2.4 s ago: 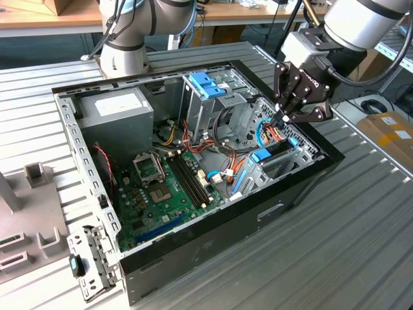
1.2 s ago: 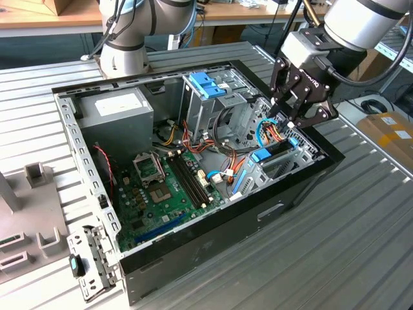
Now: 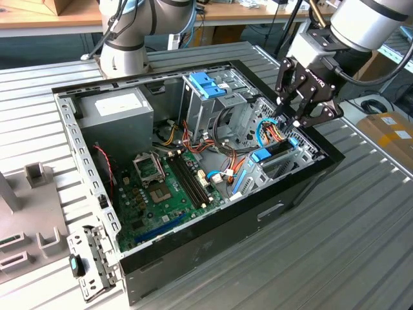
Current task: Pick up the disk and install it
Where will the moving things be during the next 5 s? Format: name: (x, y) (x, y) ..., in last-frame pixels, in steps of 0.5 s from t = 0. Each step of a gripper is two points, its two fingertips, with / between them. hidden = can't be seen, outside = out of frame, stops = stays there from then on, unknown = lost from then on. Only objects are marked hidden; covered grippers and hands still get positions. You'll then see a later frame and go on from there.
gripper: (279, 117)/(289, 130) (279, 119)/(289, 132) (281, 122)/(286, 129) (282, 124)/(284, 127) (282, 124)/(284, 127) (283, 125)/(285, 128) (285, 128)/(287, 131) (286, 131)/(288, 134) (287, 135)/(289, 137) (287, 135)/(289, 137) (290, 134)/(292, 136)

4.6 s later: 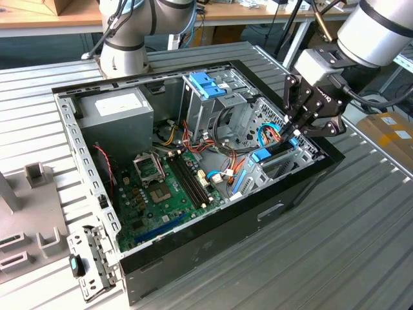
gripper: (288, 135)/(290, 137) (291, 133)/(293, 136) (292, 133)/(294, 136) (292, 133)/(294, 136) (285, 136)/(287, 139) (282, 137)/(284, 140) (282, 138)/(284, 140) (284, 137)/(286, 139) (283, 137)/(285, 140) (281, 138)/(283, 140) (280, 139)/(282, 141)

